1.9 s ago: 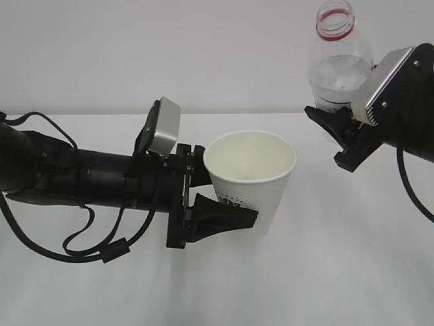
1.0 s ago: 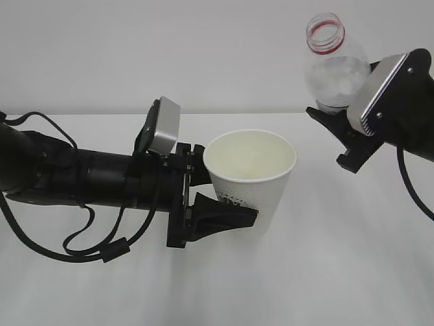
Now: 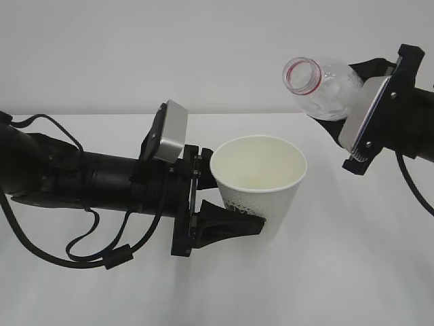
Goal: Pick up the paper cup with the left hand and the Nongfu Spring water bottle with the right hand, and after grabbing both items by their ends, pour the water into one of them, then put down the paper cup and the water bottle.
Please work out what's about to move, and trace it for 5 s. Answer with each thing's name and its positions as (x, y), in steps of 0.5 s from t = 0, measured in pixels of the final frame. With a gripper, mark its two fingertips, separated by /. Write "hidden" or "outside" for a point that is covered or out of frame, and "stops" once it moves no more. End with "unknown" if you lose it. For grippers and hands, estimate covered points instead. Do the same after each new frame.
clear water bottle with red label: (334, 90) (334, 84) (334, 78) (334, 72) (334, 76) (333, 79) stops
robot's right gripper: (312, 110)/(330, 72) (315, 100)/(333, 61) (315, 74)/(334, 34) (314, 81)/(327, 41) (315, 83)/(326, 42) stops

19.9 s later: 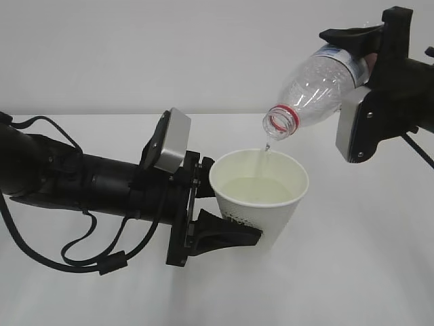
white paper cup: (258, 198) (258, 198) (258, 190) stops
clear water bottle with red label: (333, 78) (336, 74) (335, 69) (335, 64) (338, 58) (343, 47) (347, 42) (351, 39) (354, 38) (361, 38) (376, 46)
robot's left gripper: (257, 197)/(260, 233) (257, 197)/(260, 233) (257, 190)/(262, 225) stops
robot's right gripper: (319, 76)/(324, 37) (323, 72)/(330, 33) (320, 73)/(330, 33) (318, 73)/(332, 33) (315, 73)/(335, 33) (313, 71)/(337, 35) (311, 69)/(339, 38) (310, 67)/(339, 39) (310, 67)/(339, 40) (317, 66)/(347, 45) (337, 69)/(370, 56)

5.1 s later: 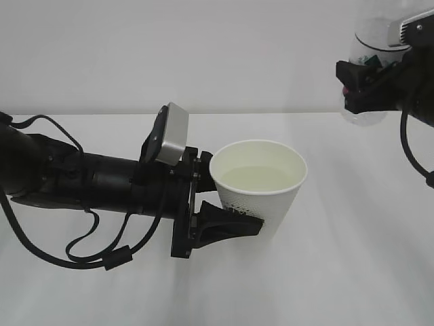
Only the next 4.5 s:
clear water bottle with red label: (379, 48) (382, 66) (384, 84) (381, 96) (373, 110) (366, 118) (360, 124) stops
robot's right gripper: (341, 70)/(374, 58) (354, 79)/(388, 71) (349, 104)/(382, 99) (345, 111)/(377, 106) (341, 125)/(372, 120) (334, 134)/(363, 130) (331, 136)/(360, 132) (328, 134)/(364, 129) (330, 124)/(367, 118) (337, 95)/(377, 89)

